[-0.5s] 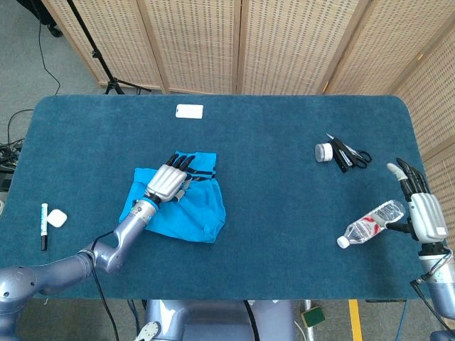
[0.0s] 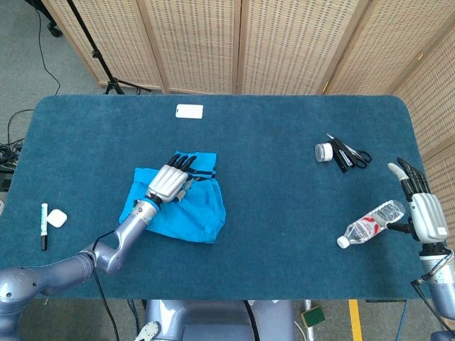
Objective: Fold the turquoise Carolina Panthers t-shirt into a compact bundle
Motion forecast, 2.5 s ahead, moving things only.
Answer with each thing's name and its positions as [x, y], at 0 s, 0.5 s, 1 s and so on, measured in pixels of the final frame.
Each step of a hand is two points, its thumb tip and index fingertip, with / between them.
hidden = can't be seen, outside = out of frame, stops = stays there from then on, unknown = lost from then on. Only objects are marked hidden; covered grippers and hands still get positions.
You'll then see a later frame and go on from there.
left robot hand: [188, 185]/[191, 178] [191, 184]/[196, 178] [195, 183]/[200, 176] [203, 179]/[207, 172] [211, 180]/[217, 171] [212, 181]/[225, 154]

